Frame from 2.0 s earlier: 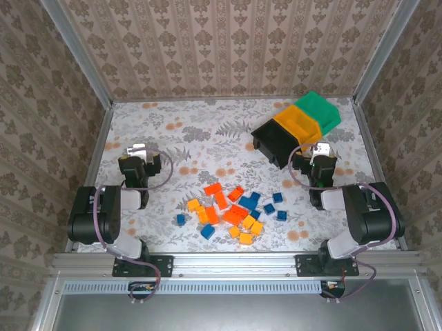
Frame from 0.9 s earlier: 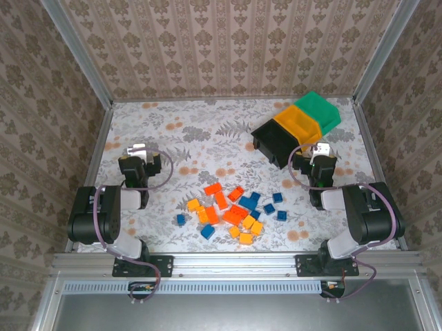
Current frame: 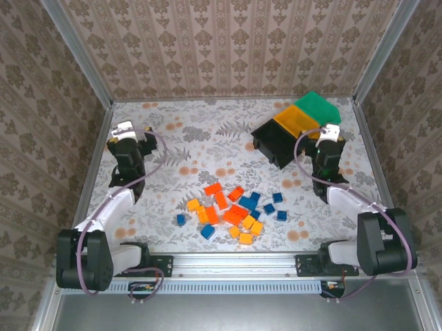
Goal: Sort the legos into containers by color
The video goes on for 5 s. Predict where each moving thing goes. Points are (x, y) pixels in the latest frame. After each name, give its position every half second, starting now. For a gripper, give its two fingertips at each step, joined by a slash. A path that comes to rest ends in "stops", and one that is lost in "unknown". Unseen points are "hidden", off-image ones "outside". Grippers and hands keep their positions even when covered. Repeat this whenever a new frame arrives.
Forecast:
black bin: (276, 143) (276, 143) (274, 143) (238, 147) (212, 150) (206, 149) (201, 153) stops
yellow bin: (298, 127) (298, 127) (296, 128) (266, 137) (244, 145) (238, 150) (232, 153) stops
green bin: (318, 112) (318, 112) (318, 113) (294, 127) (273, 140) (269, 150) (264, 153) stops
robot's left gripper: (118, 137)/(144, 129) (117, 147)/(132, 130) (145, 143)/(157, 131) (181, 151)/(192, 143) (178, 151)/(189, 142) (166, 154)/(178, 144) (164, 158)/(176, 147) (168, 164)/(183, 155) (171, 200)/(187, 198) (169, 222)/(184, 219) (169, 221)/(181, 219)
robot's right gripper: (306, 132)/(332, 137) (302, 121)/(323, 131) (279, 129)/(297, 133) (243, 142)/(258, 144) (223, 145)/(232, 148) (220, 148)/(225, 149) (212, 155)/(219, 155) (214, 154)/(231, 155) (241, 179)/(259, 178) (249, 179)/(268, 179) (253, 179)/(272, 180)

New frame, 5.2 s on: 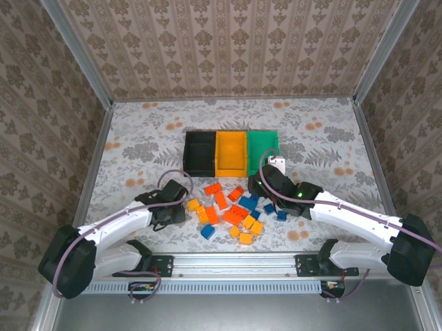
small blue lego brick: hidden hidden hidden (278, 197) hidden hidden hidden hidden (197, 160) stops
robot's left gripper: (170, 216)/(180, 215) (175, 209)/(181, 208) (196, 155)/(201, 155) (192, 155)/(207, 152) (190, 163)/(214, 161) (171, 190)/(195, 187) (164, 194)/(188, 188) (161, 199)/(185, 192) (162, 203)/(185, 196) (174, 207)/(195, 203) (184, 204)/(202, 202)
robot's right gripper: (253, 180)/(272, 180) (255, 179)/(274, 180) (262, 181)/(281, 183) (269, 183)/(288, 186) (270, 190)/(289, 193) (273, 196)/(289, 199) (274, 197)/(282, 197) (219, 162)/(227, 161) (190, 147)/(201, 145) (199, 149)/(215, 147) (225, 166)/(242, 164)

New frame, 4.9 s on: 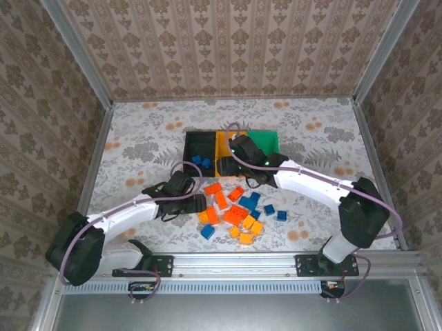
robot's left gripper: (182, 206)/(202, 204) (188, 203)/(199, 202) (193, 192)/(203, 191) (245, 150)/(255, 151) (252, 147)/(269, 149) (231, 145)/(254, 148) (183, 182)/(207, 182) (171, 188)/(195, 184) (165, 189)/(189, 185) (162, 199)/(186, 195) (165, 204)/(189, 200)
robot's right gripper: (221, 165)/(237, 162) (234, 168)/(251, 166) (251, 168)/(268, 169) (276, 182)/(293, 186) (278, 185)/(295, 189) (268, 195)/(286, 197) (276, 207)/(293, 210) (279, 213)/(289, 214) (266, 196)/(273, 196) (200, 152)/(207, 151) (192, 145)/(204, 143)

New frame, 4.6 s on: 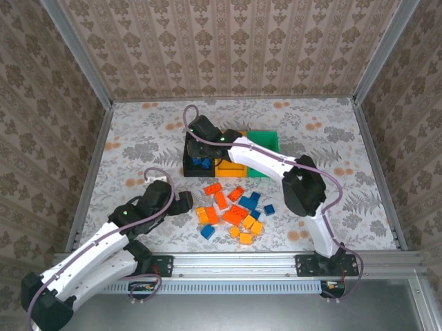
long orange lego brick: (221, 200) (221, 200) (221, 200) (221, 200) (219, 200) (218, 192) (225, 175) (235, 158) (239, 152) stops
robot's left gripper: (163, 201)/(187, 197) (166, 205)/(190, 201) (180, 206)/(200, 205) (207, 194)/(223, 196) (212, 199)/(225, 200) (214, 198)/(221, 198) (227, 153)/(233, 153) (229, 148)/(240, 148) (229, 143)/(247, 144) (201, 175)/(225, 176) (171, 196)/(195, 192)
robot's right gripper: (194, 148)/(200, 147) (190, 143)/(204, 141) (208, 150)/(224, 148) (247, 171)/(263, 170) (263, 174)/(280, 175) (263, 173)/(280, 175) (266, 175)/(283, 177) (270, 176)/(288, 178) (265, 192)/(282, 194) (263, 206)/(278, 206) (260, 202)/(267, 202)

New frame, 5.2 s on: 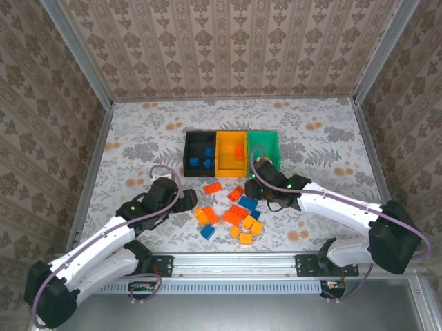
blue lego brick: (207, 231) (207, 231) (207, 231) hidden hidden hidden hidden (194, 157) stops
robot's left gripper: (168, 199)/(191, 195) (169, 205)/(192, 202) (173, 209)/(195, 206) (195, 222)/(212, 229) (202, 231)/(211, 236) (204, 208)/(211, 211) (194, 150)/(201, 149) (193, 145)/(209, 142) (186, 168)/(210, 167) (185, 206)/(205, 204) (189, 215)/(203, 215)
robot's right gripper: (249, 189)/(256, 188) (197, 144)/(204, 143) (188, 140)/(203, 138) (211, 144)/(228, 145) (224, 146)/(241, 147) (238, 154)/(255, 156) (250, 166)/(268, 169) (255, 168)/(273, 171) (258, 176)/(276, 179) (257, 203)/(274, 202) (258, 202)/(275, 201)

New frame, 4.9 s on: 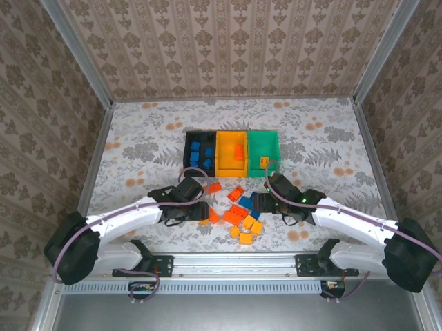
long yellow lego brick: (201, 216) (196, 216) (192, 217) (189, 218) (209, 198) (235, 173) (261, 148) stops
robot's left gripper: (190, 213)/(204, 212) (187, 216)/(198, 216) (180, 216)/(199, 216) (182, 217)/(192, 217) (206, 182)/(213, 182) (250, 140)/(256, 140) (257, 140)/(273, 141) (249, 133)/(273, 137) (203, 177)/(227, 181) (170, 195)/(195, 193) (165, 197)/(189, 192)
robot's right gripper: (258, 202)/(275, 202) (259, 201)/(277, 201) (259, 201)/(277, 201) (260, 201)/(278, 201) (263, 200)/(281, 200) (268, 201)/(286, 201) (268, 200)/(287, 201) (266, 200)/(284, 201) (255, 200)/(272, 201) (250, 191)/(265, 193) (260, 196)/(268, 197)

